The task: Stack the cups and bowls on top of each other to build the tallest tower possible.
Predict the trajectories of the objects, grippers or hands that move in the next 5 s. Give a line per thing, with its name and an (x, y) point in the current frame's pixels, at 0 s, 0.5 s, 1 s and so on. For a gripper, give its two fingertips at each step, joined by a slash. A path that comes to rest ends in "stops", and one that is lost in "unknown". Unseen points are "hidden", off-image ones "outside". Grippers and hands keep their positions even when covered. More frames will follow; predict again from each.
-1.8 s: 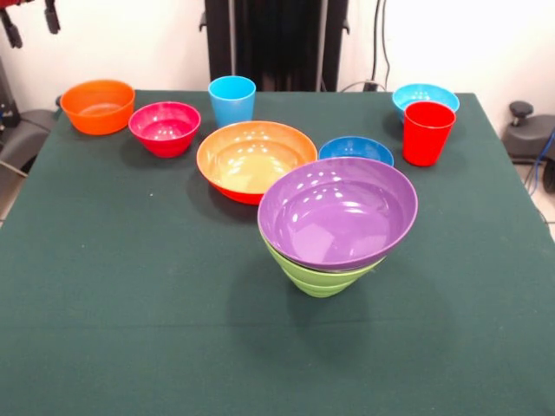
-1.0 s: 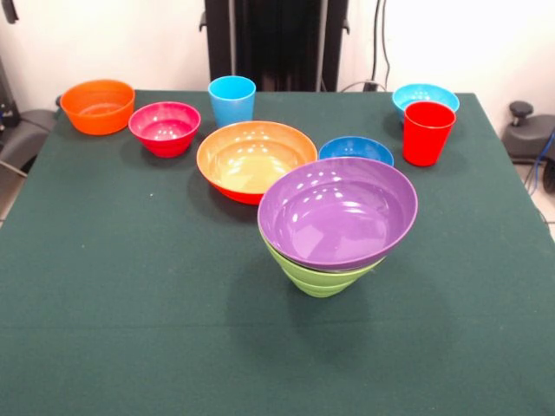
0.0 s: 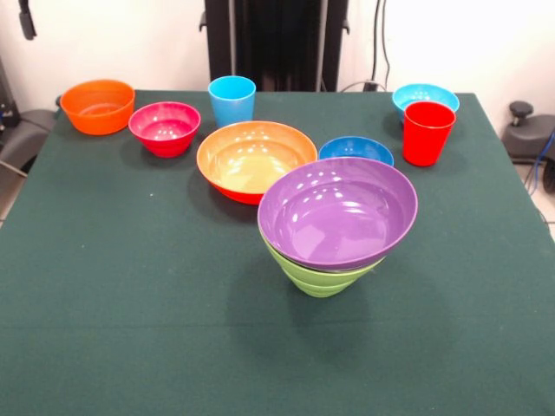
gripper: (30, 40)/outside (44, 70)/(11, 76) (67, 79)/(36, 86) (93, 81)/(64, 87) (106, 86)/(78, 91) (117, 90)/(88, 94) (140, 105)/(112, 109) (156, 116)/(129, 121) (167, 120)/(141, 125) (175, 120)/(151, 127) (171, 119)/(147, 125)

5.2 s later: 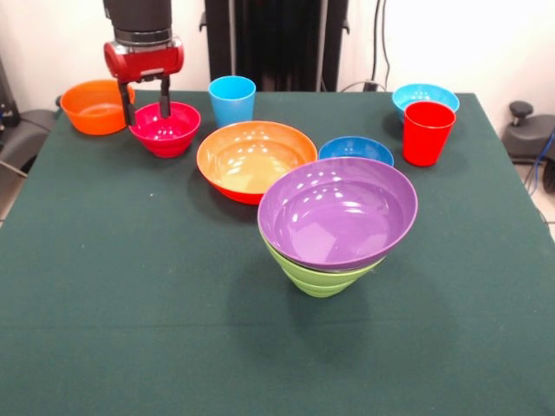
small pink bowl: (165, 128) (165, 128) (165, 128) (165, 128) (165, 128) (165, 128) (165, 129) (164, 131) (160, 134) (127, 114) (90, 80)
gripper: (165, 118)/(140, 123) (157, 118)/(132, 123) (158, 124)/(133, 129) (157, 127)/(132, 132) (148, 127)/(123, 131) (154, 140)/(130, 144) (156, 145)/(132, 149) (142, 145)/(140, 145) (139, 144)/(137, 144) (98, 112)/(98, 112) (53, 69)/(53, 69)

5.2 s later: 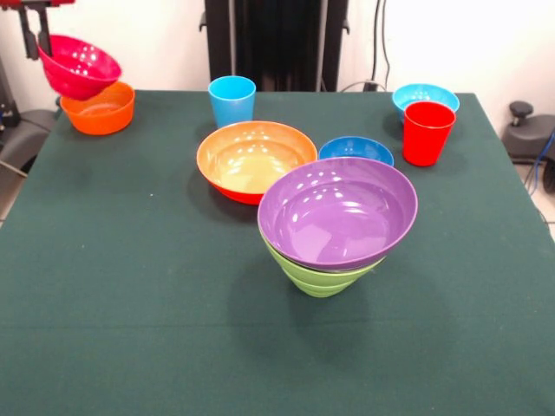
small pink bowl: (80, 67) (72, 55) (65, 43) (102, 45) (159, 46) (190, 50) (192, 63) (212, 77) (242, 80) (255, 83) (256, 89)
gripper: (47, 62)/(47, 62) (30, 41)/(30, 41) (19, 29)/(19, 29) (52, 30)/(52, 30) (124, 29)/(124, 29) (153, 31)/(153, 31) (139, 40)/(139, 40) (167, 60)/(167, 60) (209, 63)/(209, 63) (213, 59)/(213, 59) (215, 63)/(215, 63)

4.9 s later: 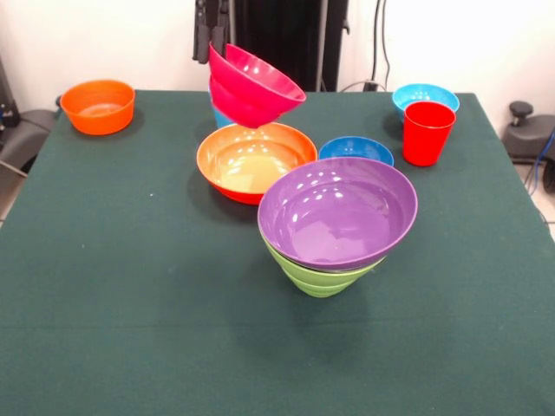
small pink bowl: (254, 86) (263, 96) (277, 111) (279, 124) (278, 129) (307, 106) (315, 80) (306, 67) (351, 92) (354, 103) (339, 110)
gripper: (212, 61)/(212, 61) (222, 72)/(222, 72) (243, 87)/(243, 87) (236, 104)/(236, 104) (231, 111)/(231, 111) (268, 95)/(268, 95) (257, 55)/(257, 55) (253, 53)/(253, 53) (311, 88)/(311, 88) (318, 99)/(318, 99) (299, 105)/(299, 105)

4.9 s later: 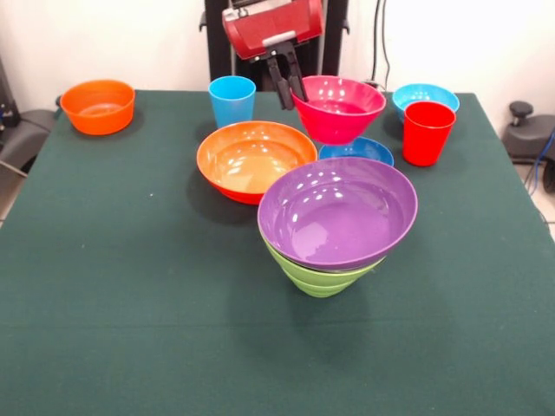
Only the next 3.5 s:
small pink bowl: (337, 108) (351, 126) (353, 130) (336, 136) (311, 153) (318, 172) (312, 174) (291, 172)
large purple bowl: (337, 213) (337, 213) (337, 213) (337, 213) (338, 212) (342, 183) (344, 179) (317, 179)
large green bowl: (324, 233) (324, 233) (324, 233) (325, 233) (326, 233) (330, 213) (335, 205) (321, 201)
small green bowl: (322, 266) (322, 266) (322, 266) (322, 266) (322, 266) (323, 255) (333, 251) (338, 242)
large orange bowl: (257, 162) (257, 162) (257, 162) (257, 162) (257, 162) (257, 162) (255, 161) (246, 157)
gripper: (301, 103)/(301, 103) (306, 116)/(306, 116) (314, 121)/(314, 121) (304, 120)/(304, 120) (271, 138)/(271, 138) (280, 167)/(280, 167) (292, 170)/(292, 170) (271, 168)/(271, 168)

